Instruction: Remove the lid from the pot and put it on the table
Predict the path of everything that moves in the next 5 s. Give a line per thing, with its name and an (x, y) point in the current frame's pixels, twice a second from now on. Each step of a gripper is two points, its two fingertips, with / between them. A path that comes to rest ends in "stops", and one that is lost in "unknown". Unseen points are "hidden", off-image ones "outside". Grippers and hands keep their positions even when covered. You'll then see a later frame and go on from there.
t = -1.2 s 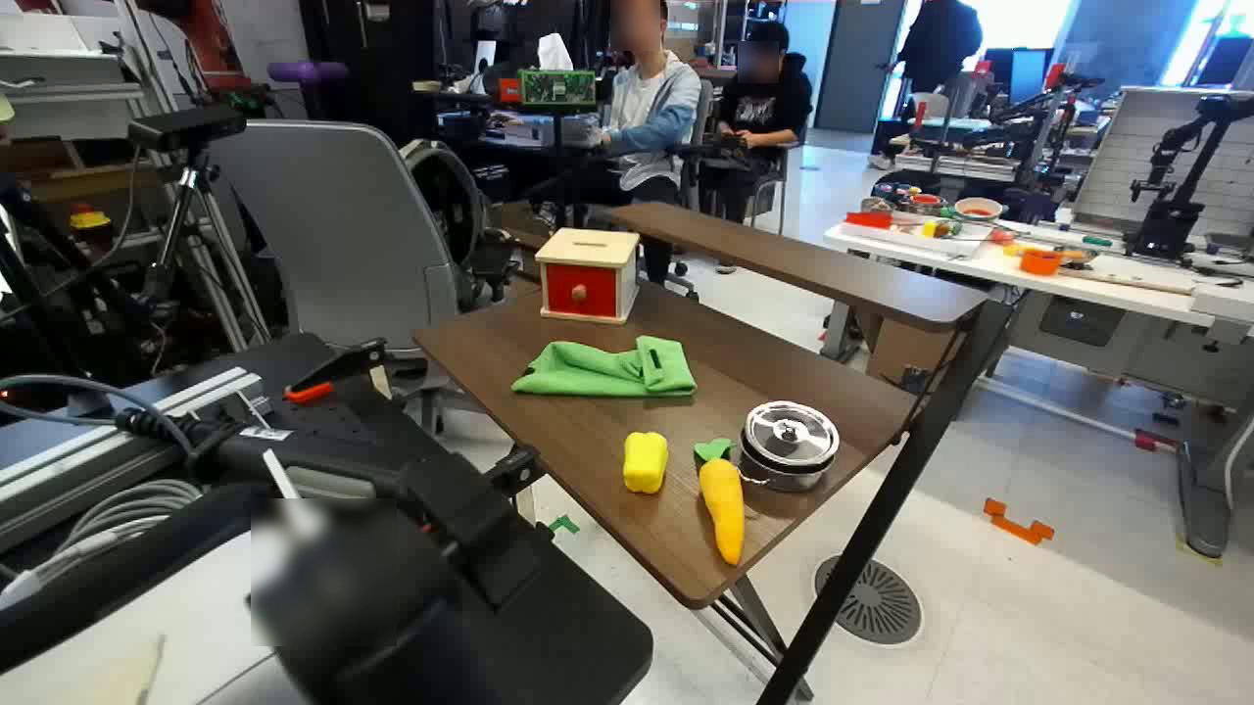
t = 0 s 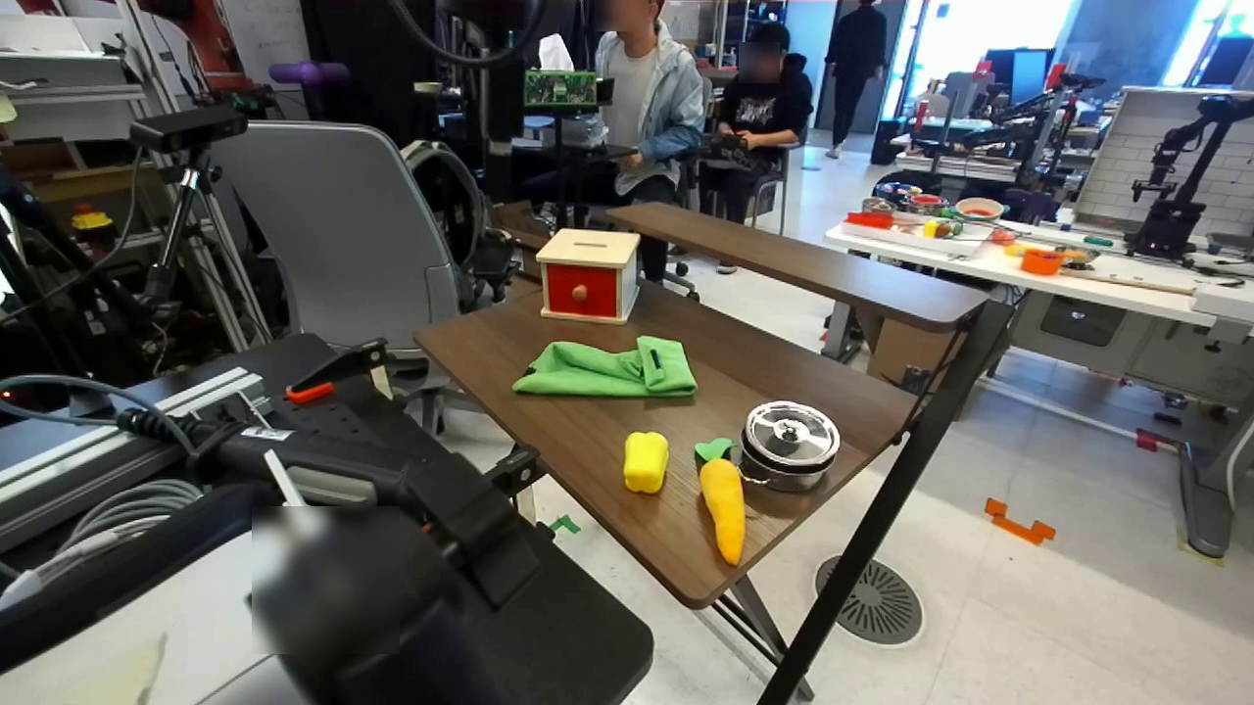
gripper: (499, 177)/(480, 144) (657, 271)/(639, 232) (718, 374)/(702, 334) (762, 434)/(751, 390) (800, 452)/(791, 408) (811, 437)/(804, 394) (793, 431)/(788, 388) (782, 418)/(781, 374) (770, 420)/(773, 375) (770, 417)/(775, 370) (764, 438)/(771, 389)

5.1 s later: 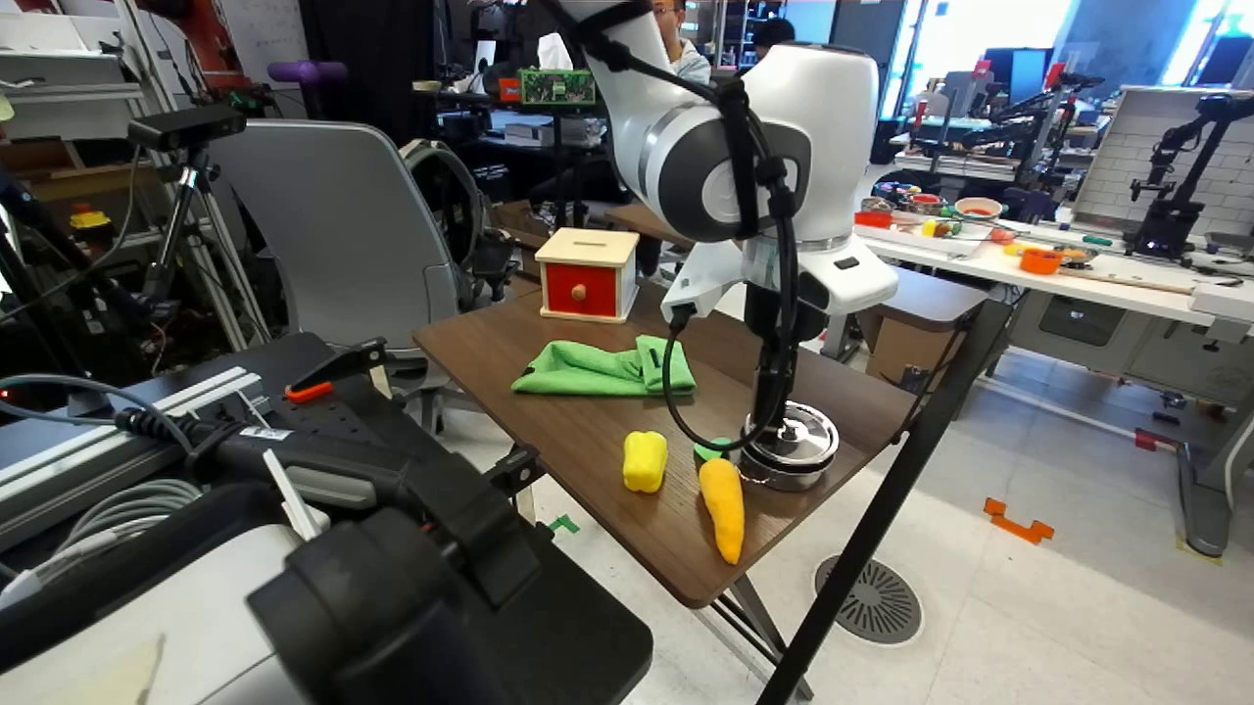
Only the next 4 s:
round silver pot lid: (792, 433) (791, 433) (790, 437) (792, 405) (794, 374) (788, 354) (767, 364) (751, 396) (754, 396)
gripper: (766, 441)/(773, 392) (773, 453)/(781, 402) (780, 456)/(786, 423) (782, 447)/(784, 436) (783, 417)/(783, 406) (790, 340)/(789, 331) (765, 367)/(765, 358) (749, 394)/(749, 385) (763, 395)/(760, 365)

